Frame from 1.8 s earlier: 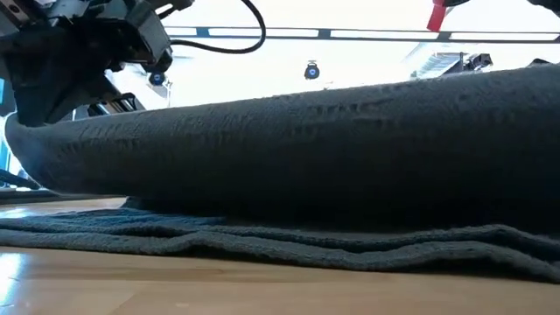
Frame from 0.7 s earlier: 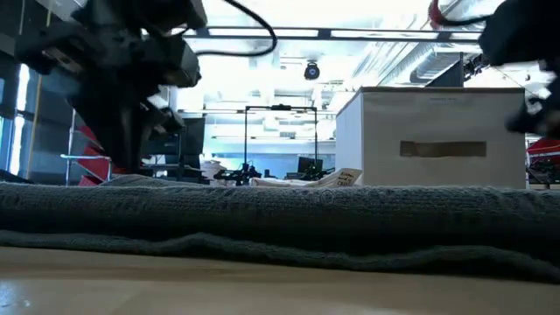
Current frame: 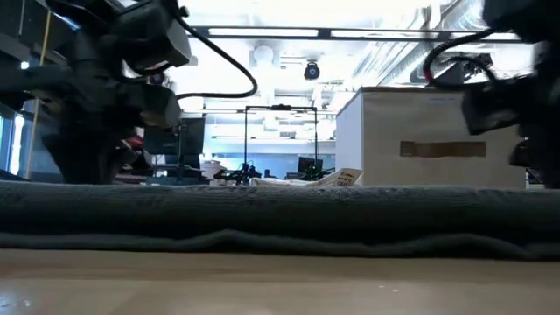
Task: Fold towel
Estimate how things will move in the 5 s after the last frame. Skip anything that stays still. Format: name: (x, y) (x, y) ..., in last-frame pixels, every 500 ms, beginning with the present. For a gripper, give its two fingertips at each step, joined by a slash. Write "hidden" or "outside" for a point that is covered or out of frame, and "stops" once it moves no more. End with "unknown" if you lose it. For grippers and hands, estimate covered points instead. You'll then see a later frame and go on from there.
dark grey towel: (284, 220) (284, 218) (284, 217) (284, 217) (284, 217) (284, 217) (324, 209) (389, 197) (410, 182) (367, 188) (322, 198)
left gripper: (82, 199)/(95, 199) (93, 148)/(102, 147) (103, 96)/(109, 95) (99, 49)/(107, 52) (100, 60)/(107, 61) (105, 72)/(111, 72) (128, 86)/(135, 85) (161, 110)/(171, 106) (169, 177)/(178, 174) (173, 198)/(180, 195) (176, 203)/(182, 199)
right gripper: (553, 198)/(558, 198) (517, 158)/(524, 157) (481, 118)/(488, 117) (490, 144)/(498, 143) (487, 174)/(512, 174) (487, 198)/(524, 198) (495, 174)/(523, 174) (503, 120)/(513, 119) (452, 88)/(458, 90) (343, 109)/(348, 113) (244, 131)/(252, 143)

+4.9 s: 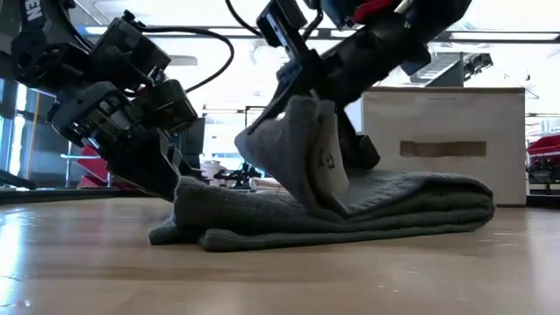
dark grey towel: (322, 197) (322, 203) (324, 204) (324, 204) (320, 206) (316, 207) stops
left gripper: (176, 203)/(182, 199) (176, 203)/(182, 199) (201, 163)/(207, 157) (201, 155)/(209, 148) (186, 175)/(196, 168) (172, 187)/(183, 181) (172, 159)/(182, 153) (181, 132)/(190, 127) (229, 109)/(237, 104) (277, 86)/(283, 82) (304, 94)/(310, 90)
right gripper: (246, 134)/(251, 142) (239, 117)/(257, 150) (272, 45)/(293, 87) (382, 109)/(393, 120) (431, 164)/(438, 164) (428, 169)/(435, 168) (407, 102)/(414, 101) (390, 49)/(396, 47) outside outside outside

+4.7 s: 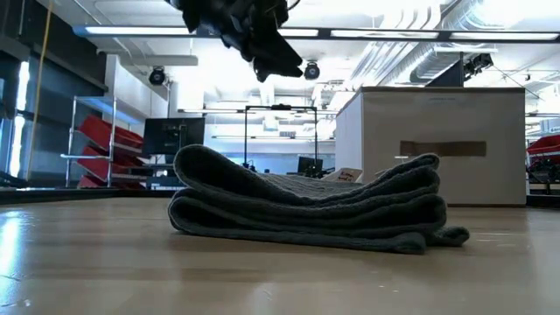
dark grey towel: (313, 207) (313, 207) (313, 207) (313, 207) (313, 207) (312, 207) (310, 193) (309, 175) (308, 157) (308, 171) (306, 175)
left gripper: (296, 77)/(302, 73) (309, 105)/(315, 101) (322, 133)/(327, 129) (330, 160)/(336, 156) (319, 182)/(325, 178) (307, 203)/(314, 200) (302, 183)/(309, 180) (298, 157)/(305, 154) (293, 131)/(300, 129) (294, 161)/(301, 158) (298, 163)/(306, 160)

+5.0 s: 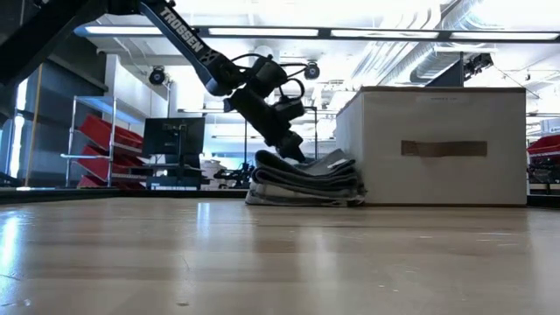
left gripper: (298, 163)/(306, 160) (287, 123)/(292, 121) (240, 43)/(245, 41) outside outside (181, 21)/(187, 20) (182, 13)/(192, 25) (173, 18)/(189, 43) (153, 43)/(170, 67) (135, 51)/(152, 74) (121, 62)/(137, 83)
right gripper: outside outside outside outside outside (439, 10)/(445, 11) (451, 10)/(457, 9) (461, 19)/(467, 16) (458, 36)/(466, 31) (458, 43)/(466, 39) (458, 57)/(481, 42)

